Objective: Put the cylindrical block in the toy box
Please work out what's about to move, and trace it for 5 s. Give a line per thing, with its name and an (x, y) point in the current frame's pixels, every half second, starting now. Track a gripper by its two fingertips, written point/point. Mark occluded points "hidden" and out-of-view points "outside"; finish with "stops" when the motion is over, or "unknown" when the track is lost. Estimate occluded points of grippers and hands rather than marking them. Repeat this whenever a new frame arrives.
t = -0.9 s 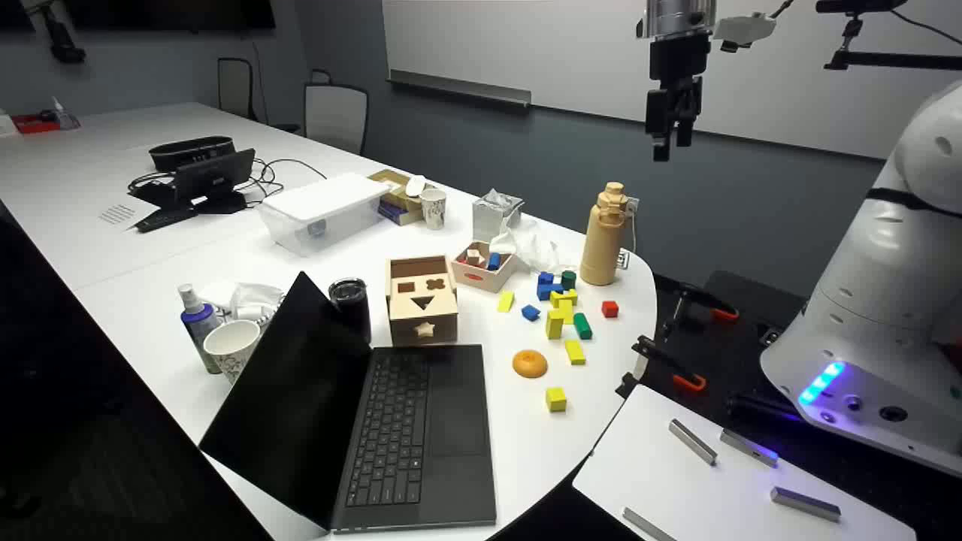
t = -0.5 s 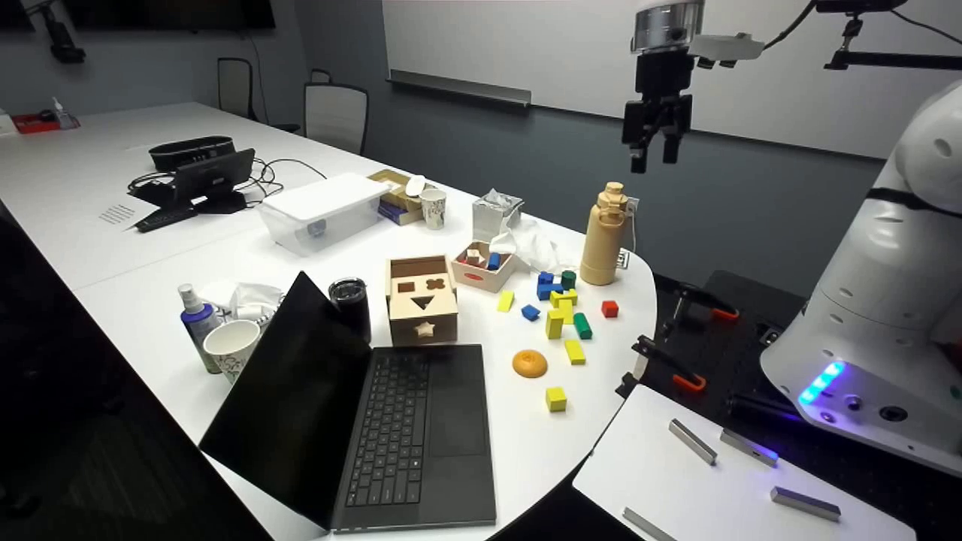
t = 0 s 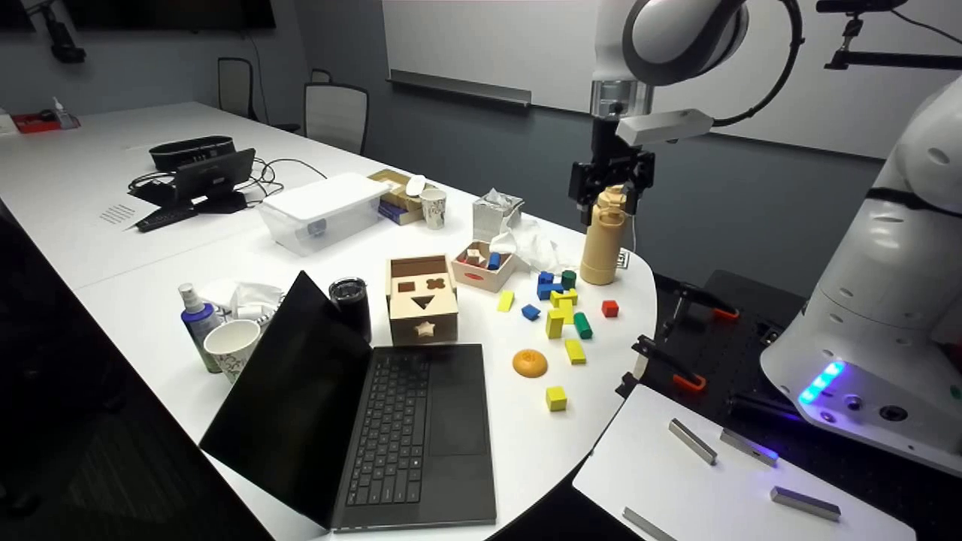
yellow wooden block: (555, 323) (555, 323) (555, 323) (555, 323) (555, 323) (555, 323) (554, 323) (550, 323) (520, 294) (474, 263) (433, 270)
gripper: (627, 212)/(587, 222) (607, 267)/(565, 276) (590, 296)/(549, 301) (580, 306)/(540, 310) (585, 313)/(545, 316) (576, 312)/(537, 315) (562, 314)/(540, 316) (557, 315)/(543, 316) (527, 282)/(513, 284) (476, 251)/(462, 255) (435, 258)/(422, 262)

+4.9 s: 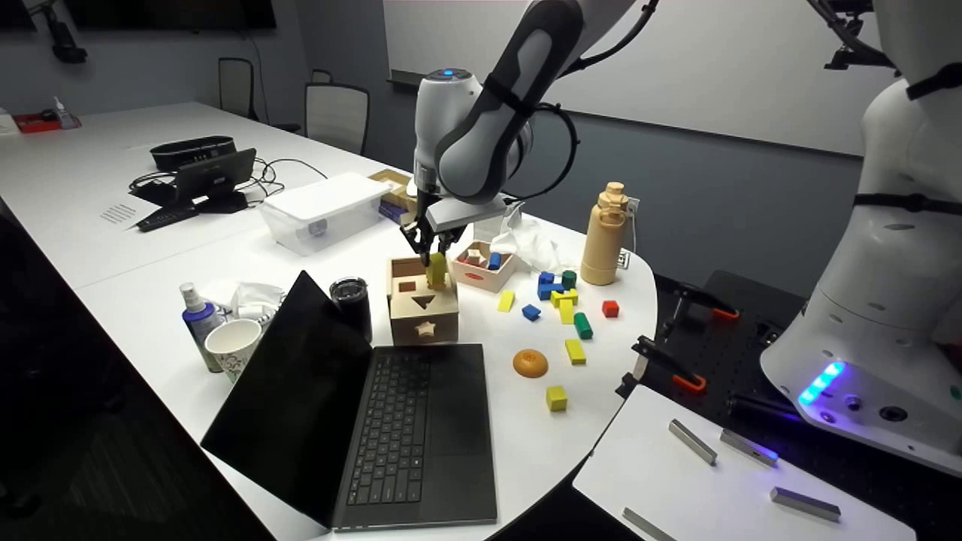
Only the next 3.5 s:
yellow wooden block: (436, 270) (419, 270) (412, 273) (407, 274) (404, 275) (407, 277) hidden hidden
gripper: (439, 258)/(426, 262) (418, 259)/(404, 264) (413, 261)/(400, 265) (408, 263)/(394, 267) (406, 264)/(392, 267) (412, 270)/(397, 273) (428, 271)/(404, 275) (439, 267)/(397, 274)

